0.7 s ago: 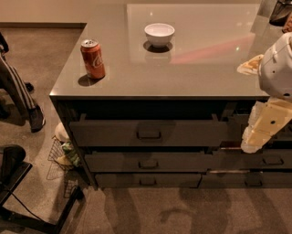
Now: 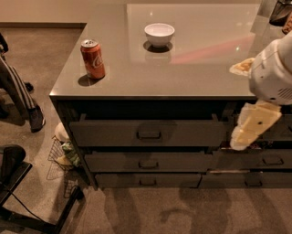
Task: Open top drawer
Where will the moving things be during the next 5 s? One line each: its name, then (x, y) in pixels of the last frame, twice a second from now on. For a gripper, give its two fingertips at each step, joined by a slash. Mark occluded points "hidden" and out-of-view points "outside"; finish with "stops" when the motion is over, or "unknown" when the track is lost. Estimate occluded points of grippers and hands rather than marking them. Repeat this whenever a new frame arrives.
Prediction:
gray drawer with metal handle: (149, 131) (149, 131) (149, 131) (149, 131) (149, 131) (149, 131) (149, 131) (149, 131) (149, 131) (149, 140) (150, 147)
white robot gripper with tan fingers: (230, 70)/(235, 147) (214, 78)/(217, 147) (198, 85)/(198, 147) (191, 96)/(195, 154) (190, 101)/(195, 159) (186, 107)/(192, 162) (183, 113)/(189, 165) (181, 117)/(185, 161) (178, 120)/(180, 158) (183, 143)/(184, 157) (186, 150)/(188, 165)

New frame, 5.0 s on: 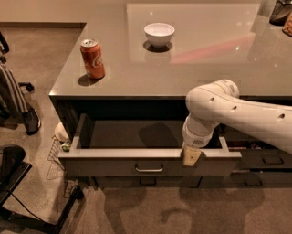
gray drawer with metal handle: (150, 147) (149, 146) (150, 147) (150, 149) (150, 150) (150, 150) (150, 150) (150, 151) (151, 153) (151, 163) (151, 165)
white robot gripper with tan fingers: (186, 150)/(188, 165) (186, 150)/(188, 161) (190, 154)/(191, 163) (193, 157)/(195, 167) (193, 158)/(195, 168) (193, 156)/(196, 170) (194, 149)/(196, 175) (195, 150)/(198, 179) (200, 167)/(203, 178) (204, 181)/(207, 195) (205, 184)/(207, 197)

